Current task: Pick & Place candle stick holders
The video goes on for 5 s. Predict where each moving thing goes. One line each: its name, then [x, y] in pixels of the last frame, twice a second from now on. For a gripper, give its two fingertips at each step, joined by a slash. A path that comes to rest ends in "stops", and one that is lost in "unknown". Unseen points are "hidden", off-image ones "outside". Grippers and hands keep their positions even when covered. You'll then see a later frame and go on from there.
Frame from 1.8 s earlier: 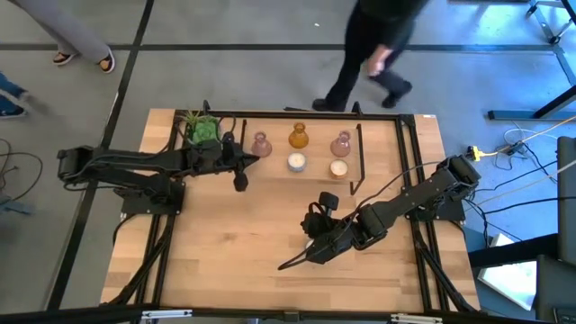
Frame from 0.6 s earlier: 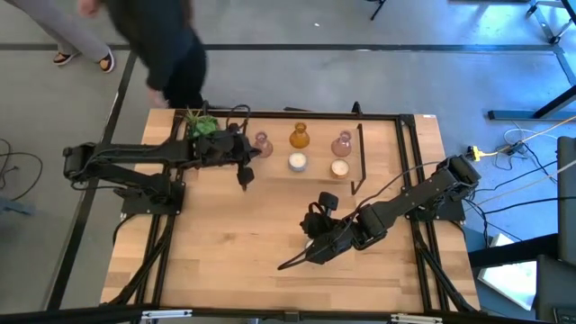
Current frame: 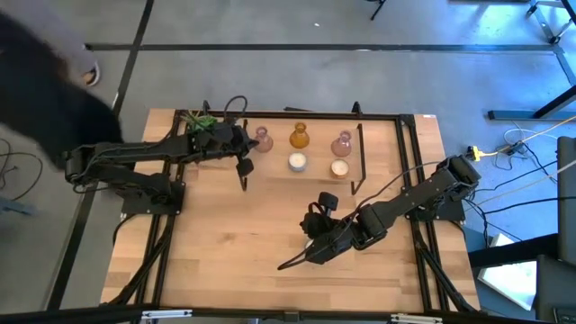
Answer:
robot's left gripper: [258, 143]/[258, 143] [260, 147]/[260, 147] [263, 144]/[263, 144] [257, 174]/[257, 174] [248, 211]/[248, 211] [250, 220]/[250, 220] [264, 229]/[264, 229] [268, 244]/[268, 244] [269, 244]/[269, 244] [283, 252]/[280, 260] [304, 241]/[301, 257]
robot's right gripper: [301, 225]/[301, 224] [300, 225]/[300, 224] [299, 224]/[299, 224] [303, 240]/[303, 240] [314, 280]/[314, 279] [327, 317]/[327, 317] [331, 294]/[331, 293] [337, 282]/[337, 281] [329, 285]/[332, 276] [327, 285]/[331, 273] [334, 279]/[341, 269]

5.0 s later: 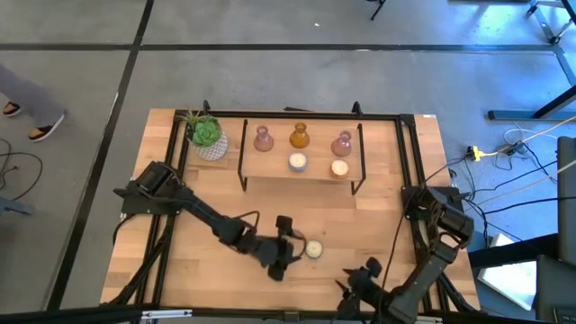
candle in grey patterned tin: [313, 249] [313, 249] [310, 248] [303, 247] [297, 246] [291, 245] [288, 244] [286, 244] [284, 243] [283, 243] [268, 216]
robot's left gripper: [304, 241]/[301, 257] [302, 242]/[297, 259] [298, 244]/[292, 261] [293, 231]/[289, 249] [297, 235]/[292, 253] [295, 233]/[290, 254] [294, 234]/[289, 255] [292, 232]/[288, 253] [294, 234]/[290, 254] [290, 235]/[286, 252] [277, 208]/[276, 227]
robot's right gripper: [334, 279]/[341, 269] [331, 258]/[340, 250] [320, 251]/[328, 242] [299, 252]/[305, 241] [297, 252]/[303, 242] [295, 253]/[301, 243] [295, 252]/[301, 242] [291, 253]/[297, 242] [291, 254]/[297, 243] [294, 258]/[299, 246] [296, 266]/[301, 255]

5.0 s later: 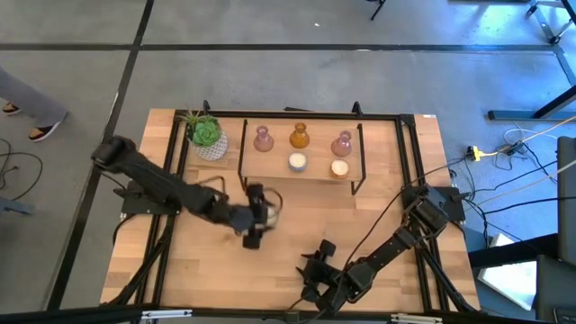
candle in grey patterned tin: [268, 216] [263, 166] stops
robot's left gripper: [277, 208]/[276, 227] [268, 157]/[272, 174] [268, 156]/[274, 171] [267, 154]/[274, 171] [261, 149]/[269, 169] [258, 181]/[259, 205] [252, 222]/[251, 242] [259, 234]/[257, 251] [261, 238]/[258, 252] [263, 235]/[260, 248] [262, 234]/[260, 247]
robot's right gripper: [296, 266]/[301, 255] [294, 268]/[299, 256] [294, 269]/[299, 257] [294, 269]/[299, 257] [294, 269]/[299, 257] [293, 270]/[298, 258] [287, 272]/[291, 260] [283, 262]/[286, 252] [319, 257]/[320, 254] [333, 271]/[334, 269] [329, 265]/[330, 264]

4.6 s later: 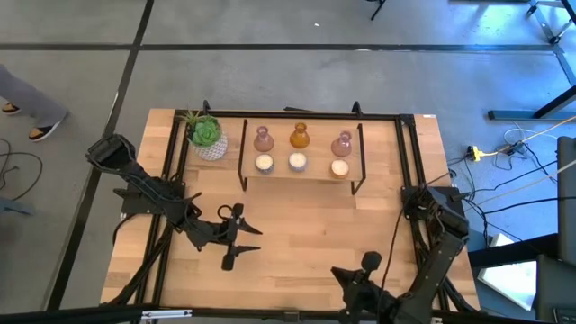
robot's right gripper: [332, 269]/[333, 267] [329, 265]/[330, 263] [322, 266]/[323, 265] [308, 284]/[308, 283] [302, 286]/[302, 285] [295, 292]/[295, 290] [286, 304]/[285, 303] [299, 281]/[299, 279] [318, 260]/[318, 259] [333, 216]/[333, 216] [345, 199]/[345, 199]

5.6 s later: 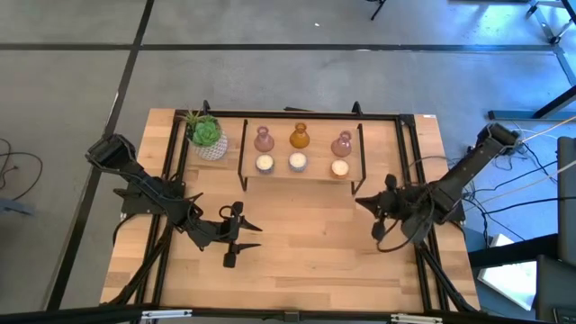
pink glass candlestick holder: [341, 145] [341, 145] [341, 145] [341, 145] [340, 146] [337, 149] [332, 153] stops
candle in grey patterned tin: [264, 164] [264, 164] [264, 164] [264, 164] [264, 164] [259, 165] [253, 165] [252, 166] [252, 166] [252, 166] [257, 168]
candle in blue patterned tin: [297, 162] [297, 162] [297, 162] [297, 162] [296, 162] [291, 164] [286, 166] [284, 167] [284, 167] [284, 167] [289, 168]
candle in orange patterned tin: [338, 169] [338, 169] [338, 169] [338, 169] [338, 170] [333, 173] [327, 177] [326, 177] [326, 177] [326, 177] [331, 178]
wooden shelf with black metal frame: [302, 153] [302, 153] [302, 153] [302, 153] [302, 153] [297, 155] stops
robot's left gripper: [262, 231]/[261, 244] [262, 231]/[261, 244] [264, 228]/[263, 240] [272, 208]/[271, 220] [263, 199]/[263, 199] [238, 195]/[238, 195] [233, 188]/[233, 188] [219, 160]/[219, 160] [215, 164]/[215, 165] [222, 167]/[222, 167] [234, 173]/[234, 173]
robot's right gripper: [356, 200]/[356, 200] [366, 214]/[366, 214] [365, 211]/[365, 211] [360, 191]/[360, 191] stops

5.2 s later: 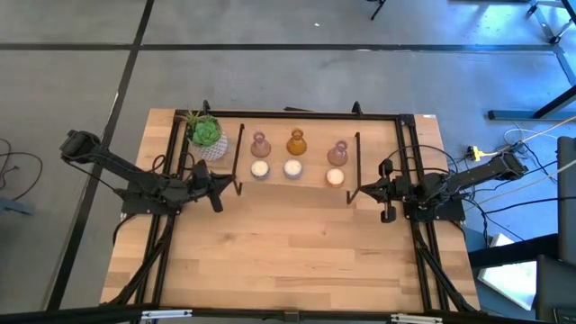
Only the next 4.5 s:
pink glass candlestick holder: [260, 146] [261, 150] [261, 154] [263, 160] [265, 164] [265, 163] [265, 162] [265, 158] [265, 155] [265, 153]
amber glass candlestick holder: [296, 143] [297, 146] [297, 149] [299, 153] [300, 155] [300, 154] [300, 153] [301, 151] stops
candle in grey patterned tin: [260, 170] [262, 175] [263, 179] [268, 186] [271, 189] [271, 188] [271, 187] [270, 183] [269, 179] [269, 177]
candle in blue patterned tin: [292, 169] [295, 172] [297, 175] [301, 180] [302, 181] [302, 180] [302, 179] [302, 177] stops
robot's left gripper: [236, 178]/[236, 178] [238, 185]/[238, 185] [238, 179]/[238, 179] [239, 189]/[239, 189] [237, 204]/[237, 204] [247, 210]/[247, 210] [253, 200]/[253, 200] [253, 190]/[253, 190] [251, 195]/[251, 195] [239, 213]/[239, 213]

